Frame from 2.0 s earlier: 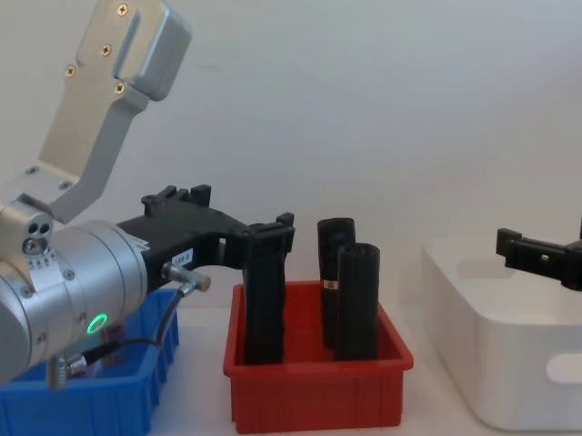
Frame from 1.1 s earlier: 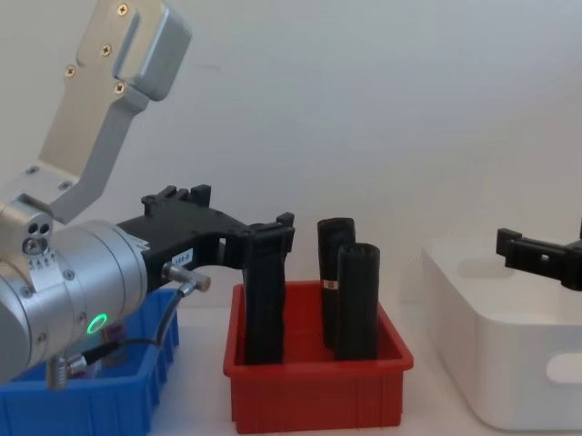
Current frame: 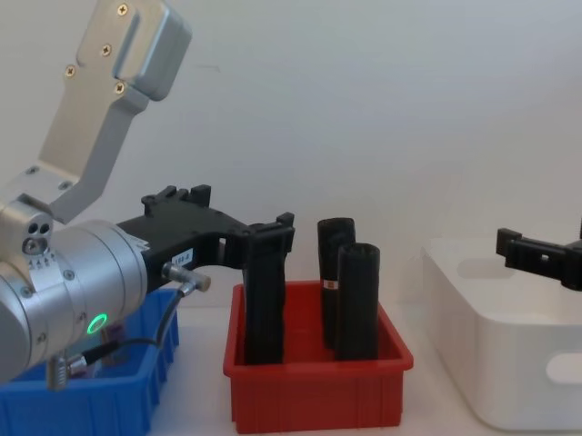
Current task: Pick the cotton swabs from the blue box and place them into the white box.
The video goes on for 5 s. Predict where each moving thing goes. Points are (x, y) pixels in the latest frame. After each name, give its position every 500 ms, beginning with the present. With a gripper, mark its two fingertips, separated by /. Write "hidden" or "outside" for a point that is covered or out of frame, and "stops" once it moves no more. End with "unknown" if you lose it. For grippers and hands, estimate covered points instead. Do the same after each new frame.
clear jar of swabs with light blue lid: (75, 358) (75, 358) (75, 358) (75, 358) (75, 358) (75, 358) (77, 358) (83, 357) (96, 322) (118, 280) (170, 209)
left gripper: (202, 194)/(286, 223) (191, 194)/(276, 222) (135, 208)/(220, 228) (81, 244)/(167, 261) (57, 284)/(139, 298) (43, 312)/(122, 324) (41, 324)/(114, 332) (56, 329)/(108, 332) (70, 286)/(121, 292) (91, 236)/(142, 244) (145, 161)/(194, 168)

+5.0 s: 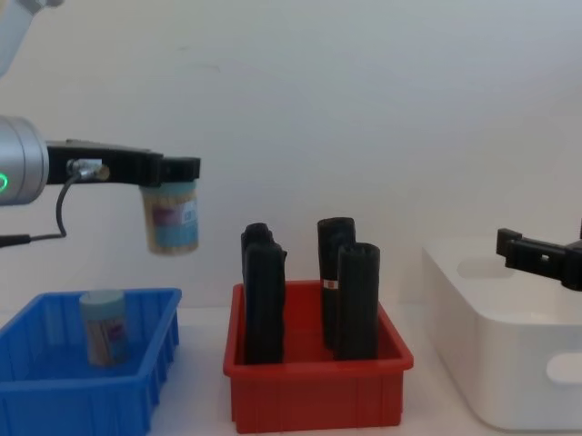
clear jar of swabs with light blue lid: (170, 209) (229, 170) (268, 144) (283, 133) (287, 130) (288, 129) (288, 129) (288, 129) (286, 129) (283, 127) (343, 118)
left gripper: (145, 161)/(194, 168) (203, 116)/(251, 122) (243, 85)/(290, 90) (258, 72)/(307, 76) (264, 68)/(312, 72) (265, 67)/(313, 71) (265, 67)/(313, 71) (265, 67)/(314, 71) (263, 67)/(312, 71) (242, 66)/(322, 70) (242, 66)/(322, 70)
right gripper: (503, 242)/(580, 227) (503, 242)/(580, 227) (499, 241)/(580, 226) (466, 227)/(547, 208) (400, 193)/(475, 165) (343, 165)/(413, 131) (311, 167)/(375, 132) (278, 169)/(338, 134) (264, 163)/(316, 138) (260, 161)/(309, 137) (318, 150)/(369, 130)

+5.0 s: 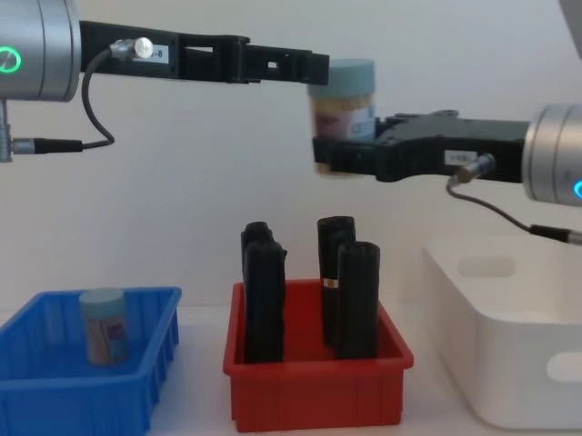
clear jar of swabs with light blue lid: (343, 118) (428, 125) (510, 154) (547, 233) (547, 271) (563, 351) (567, 367) stops
left gripper: (242, 66)/(322, 70) (242, 66)/(322, 70) (242, 66)/(322, 70) (242, 66)/(322, 70) (242, 66)/(322, 70) (242, 66)/(322, 70) (242, 66)/(322, 70) (241, 75)/(320, 80) (238, 96)/(316, 106) (226, 144)/(302, 165) (210, 179)/(291, 207)
right gripper: (318, 150)/(369, 130) (401, 154)/(453, 138) (481, 179)/(535, 167) (519, 253)/(570, 243) (520, 286)/(572, 277) (514, 281)/(580, 268) (524, 236)/(580, 226) (533, 204)/(580, 196) (532, 204)/(580, 196) (516, 228)/(580, 215) (503, 242)/(580, 227)

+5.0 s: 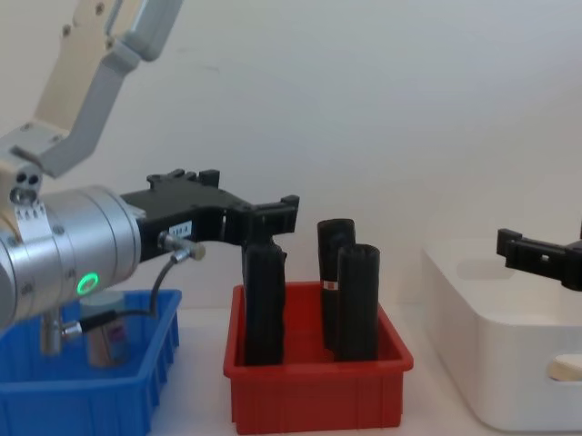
black roll of garbage bags: (357, 315) (357, 315) (357, 315) (357, 315) (357, 315) (357, 315) (357, 315) (357, 315) (357, 315) (351, 314) (350, 286)
left gripper: (210, 179)/(291, 207) (207, 184)/(289, 213) (204, 190)/(288, 219) (202, 194)/(286, 223) stops
right gripper: (503, 242)/(580, 227) (503, 242)/(580, 227) (503, 242)/(580, 227) (502, 242)/(580, 227) (495, 243)/(578, 227) (442, 249)/(518, 231) (389, 255)/(458, 235) (336, 262)/(397, 239) (322, 277)/(383, 255) (320, 282)/(366, 267) (327, 252)/(373, 238)

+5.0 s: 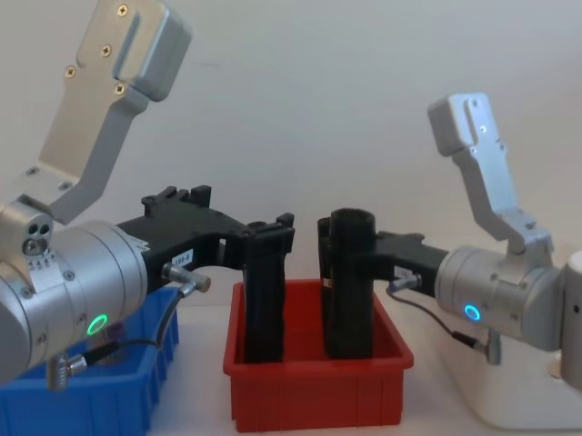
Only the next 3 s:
black roll of garbage bags: (350, 286) (372, 232) (423, 200) (499, 194) (506, 270) (513, 319) (519, 326)
right gripper: (327, 252)/(373, 238) (350, 186)/(398, 180) (399, 154)/(450, 148) (474, 148)/(527, 143) (483, 171)/(536, 164) (486, 188)/(544, 178) (479, 194)/(551, 182)

